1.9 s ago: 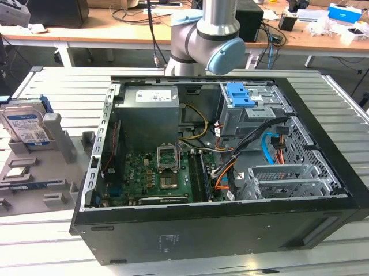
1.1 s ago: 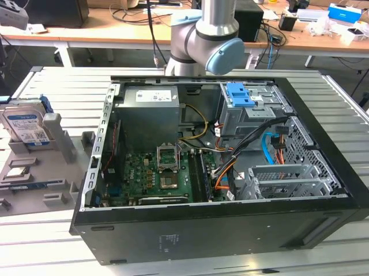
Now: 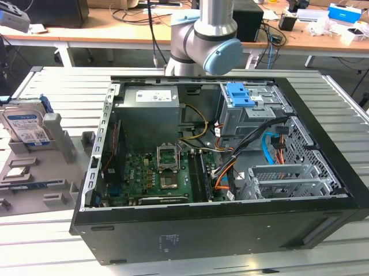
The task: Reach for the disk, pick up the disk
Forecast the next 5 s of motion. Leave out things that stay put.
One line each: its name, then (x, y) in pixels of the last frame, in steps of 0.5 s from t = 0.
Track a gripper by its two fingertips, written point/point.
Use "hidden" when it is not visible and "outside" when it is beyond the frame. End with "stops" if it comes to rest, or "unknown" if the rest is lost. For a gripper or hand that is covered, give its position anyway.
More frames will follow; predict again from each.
black robot gripper: (0, 105)/(7, 100) (1, 107)/(9, 101) (2, 109)/(10, 103) (4, 113)/(12, 105) (7, 118)/(14, 108) (8, 119)/(14, 109) stops

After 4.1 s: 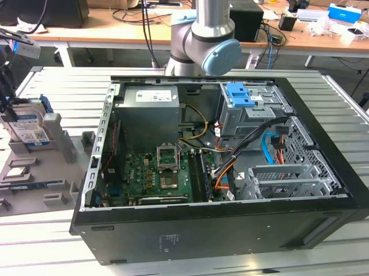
hard disk in blue caddy: (31, 125) (31, 124) (30, 123) (30, 122) (29, 120) (28, 117) (27, 115) (26, 112) (24, 109) (23, 106) (21, 102)
black robot gripper: (11, 121)/(16, 113) (10, 120)/(15, 112) (10, 120)/(14, 111) (9, 119)/(14, 111) (8, 116)/(13, 108) (6, 114)/(12, 106) (5, 111)/(10, 103) (3, 108)/(8, 100) (2, 105)/(7, 97) (1, 101)/(5, 94) (0, 97)/(3, 90)

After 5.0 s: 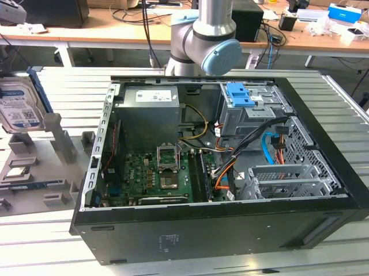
hard disk in blue caddy: (21, 102) (20, 99) (19, 95) (18, 93) (16, 89) (15, 85) (13, 81) (12, 77) (10, 73) (9, 68) (7, 64)

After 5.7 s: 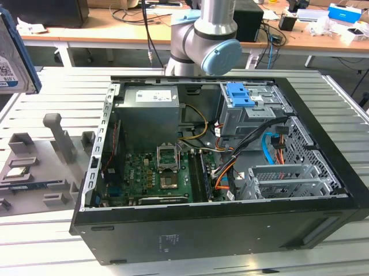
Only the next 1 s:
hard disk in blue caddy: (4, 52) (3, 43) (2, 38)

